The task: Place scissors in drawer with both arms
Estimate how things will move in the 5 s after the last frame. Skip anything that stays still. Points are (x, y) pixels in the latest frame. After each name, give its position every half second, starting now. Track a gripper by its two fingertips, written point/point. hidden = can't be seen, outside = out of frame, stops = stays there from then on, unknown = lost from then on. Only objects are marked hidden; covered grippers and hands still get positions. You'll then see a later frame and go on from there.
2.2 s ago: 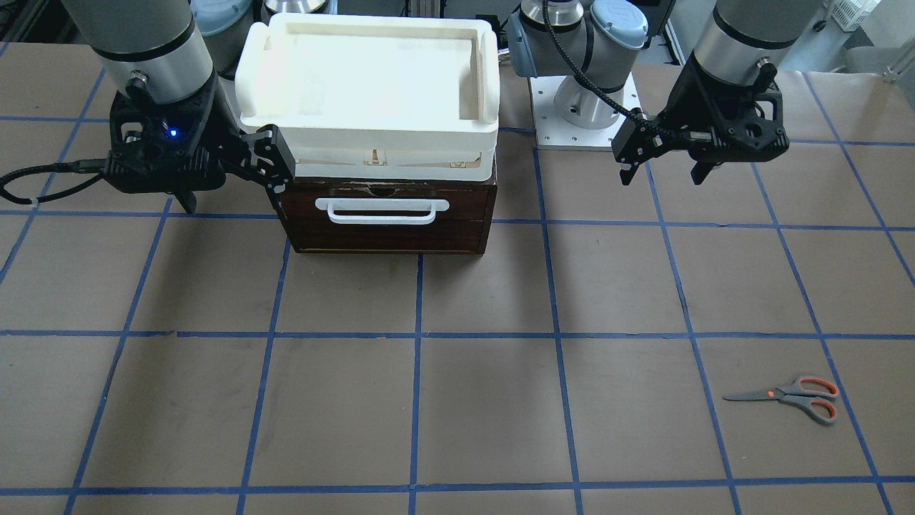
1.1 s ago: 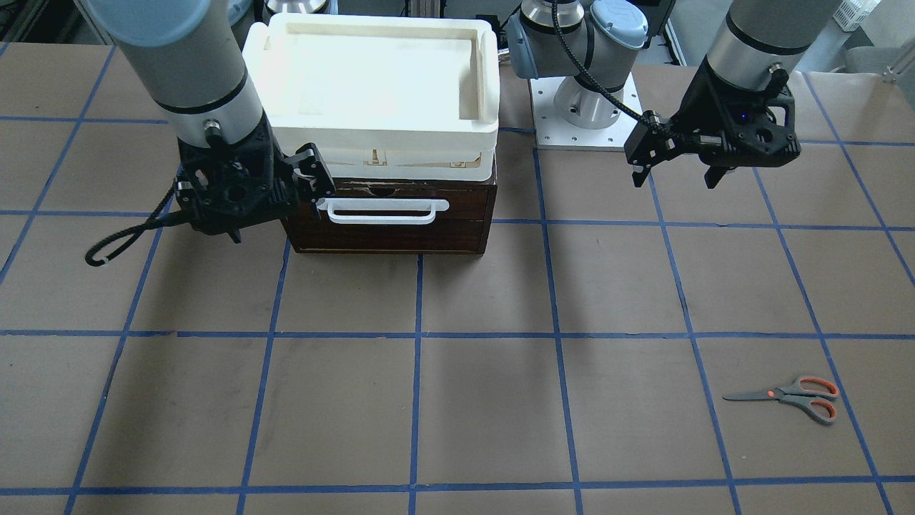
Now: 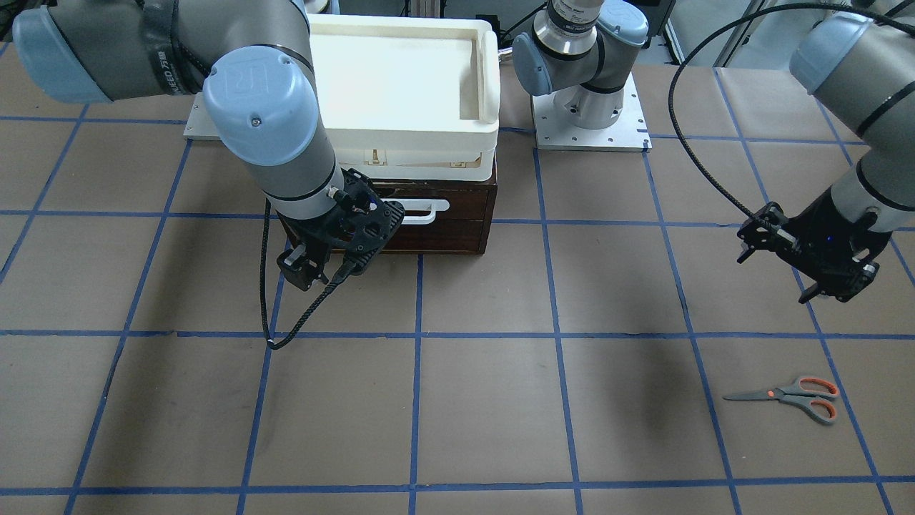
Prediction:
scissors with orange-grey handles: (793, 398) (793, 398) (793, 398) (793, 398) (793, 398) (793, 398) (793, 399) (792, 400) (791, 402) (779, 381) (766, 357)
robot's left gripper: (795, 296)/(738, 260) (802, 347)/(761, 299) (798, 391)/(769, 340) (801, 407)/(777, 357) (803, 415)/(780, 365) (793, 421)/(772, 371) (787, 419)/(771, 376) (783, 409)/(776, 390) (781, 411)/(775, 394) (763, 393)/(757, 374) (754, 364)/(747, 345)
robot's right gripper: (363, 227)/(323, 276) (362, 220)/(335, 274) (370, 223)/(357, 278) (382, 221)/(378, 277) (386, 215)/(384, 270) (383, 212)/(382, 268) (378, 212)/(377, 267) (377, 212)/(376, 266) (378, 215)/(377, 269) (379, 219)/(378, 273) (380, 224)/(379, 278)

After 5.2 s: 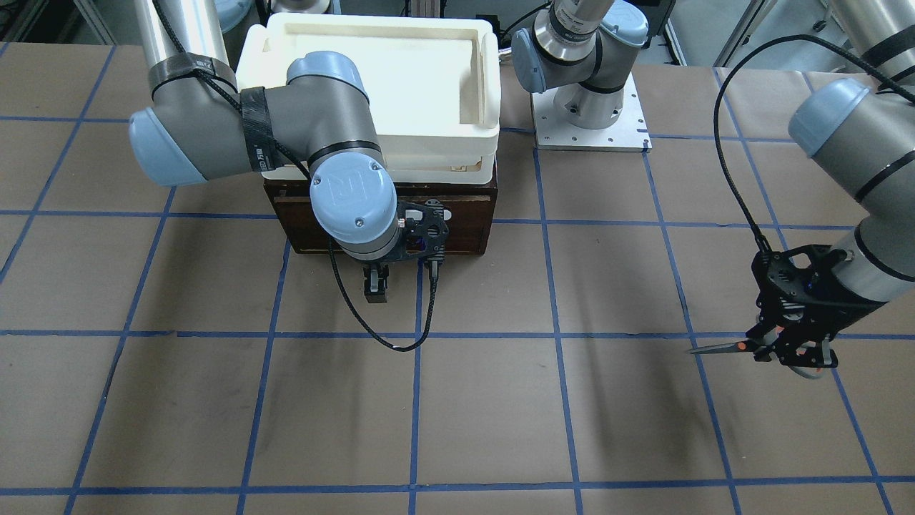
wooden drawer with white handle: (386, 183) (386, 187) (385, 193) (385, 200) (386, 209) (386, 218) (385, 228) (384, 237) (384, 246) stops
robot's right gripper: (380, 228)/(380, 282) (380, 239)/(381, 293) (378, 247)/(379, 302) (381, 258)/(382, 313) (383, 273)/(384, 328) (383, 283)/(385, 338) (382, 296)/(383, 353) (378, 307)/(378, 365) (381, 321)/(382, 380) (383, 330)/(384, 389) (383, 330)/(383, 389)

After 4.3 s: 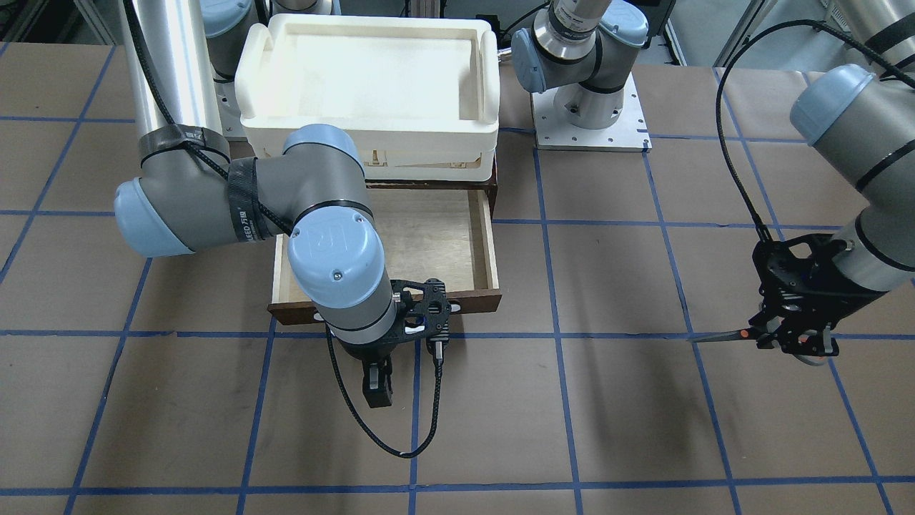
scissors with orange-grey handles: (762, 338) (757, 338) (752, 338) (732, 336) (678, 325) (595, 304) (517, 279) (443, 252) (431, 244) (420, 238) (420, 253)
robot's left gripper: (759, 346)/(751, 326) (758, 346)/(751, 326) (754, 346)/(747, 327) (741, 344)/(734, 324) (682, 339)/(675, 319) (596, 318)/(591, 298) (492, 283)/(491, 265) (436, 258)/(437, 241) (418, 248)/(420, 231) (412, 243)/(413, 226) (414, 249)/(414, 214)
robot's right gripper: (383, 329)/(384, 388) (383, 330)/(384, 389) (381, 325)/(378, 386) (364, 318)/(347, 381) (318, 299)/(272, 359) (260, 270)/(186, 314) (228, 244)/(145, 272) (227, 227)/(143, 241) (248, 213)/(166, 218) (255, 204)/(174, 208) (254, 203)/(173, 206)

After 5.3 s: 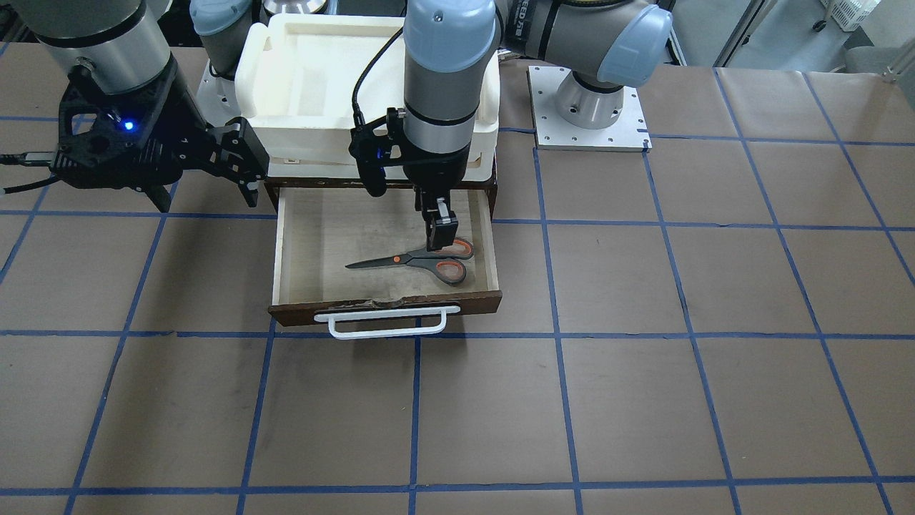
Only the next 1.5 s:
robot's left gripper: (434, 247)/(423, 210) (548, 261)/(492, 229) (644, 256)/(574, 246) (676, 226)/(607, 225)

